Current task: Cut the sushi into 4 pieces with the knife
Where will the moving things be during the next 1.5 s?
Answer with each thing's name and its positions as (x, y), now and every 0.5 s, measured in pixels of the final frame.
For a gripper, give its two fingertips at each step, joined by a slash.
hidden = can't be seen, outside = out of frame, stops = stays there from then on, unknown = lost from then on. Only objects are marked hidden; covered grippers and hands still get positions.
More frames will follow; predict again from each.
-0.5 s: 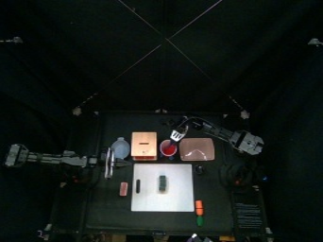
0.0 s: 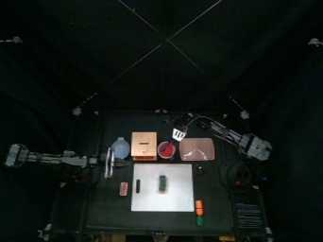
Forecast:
red plastic knife: (168, 148) (168, 151) (166, 159) (162, 166)
left gripper: (132, 163)/(132, 164) (130, 158)/(130, 168) (137, 155)/(136, 166) (144, 159)/(143, 170)
right gripper: (169, 143)/(171, 144) (175, 147)/(176, 149) (177, 158)/(177, 160) (172, 165)/(172, 167)

